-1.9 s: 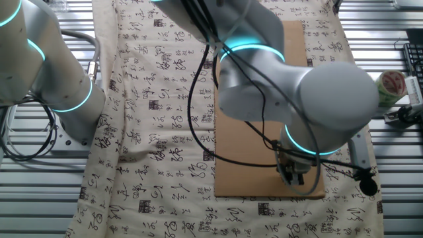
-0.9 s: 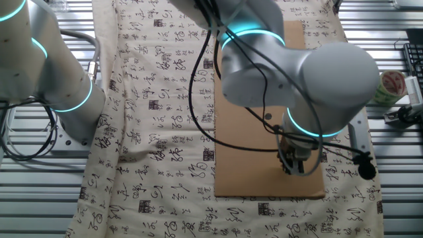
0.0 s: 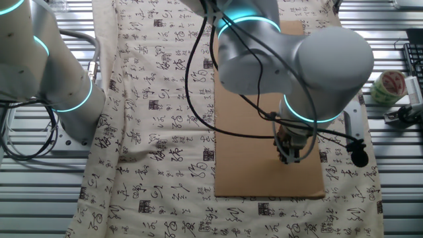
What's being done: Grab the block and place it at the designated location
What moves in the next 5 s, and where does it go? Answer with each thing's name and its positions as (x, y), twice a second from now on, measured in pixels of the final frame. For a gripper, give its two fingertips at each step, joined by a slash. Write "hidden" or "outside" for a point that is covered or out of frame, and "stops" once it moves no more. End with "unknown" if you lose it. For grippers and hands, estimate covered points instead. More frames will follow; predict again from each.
gripper: (284, 147)/(285, 156) (283, 142)/(283, 151) (279, 136)/(279, 145) (276, 133)/(275, 142) (274, 129)/(274, 137) (273, 124)/(273, 133) stops

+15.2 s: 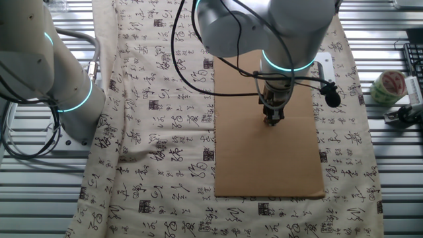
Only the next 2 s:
gripper: (270, 110)/(271, 120) (270, 109)/(271, 121) (270, 109)/(271, 121) (269, 103)/(271, 122) (266, 100)/(267, 119)

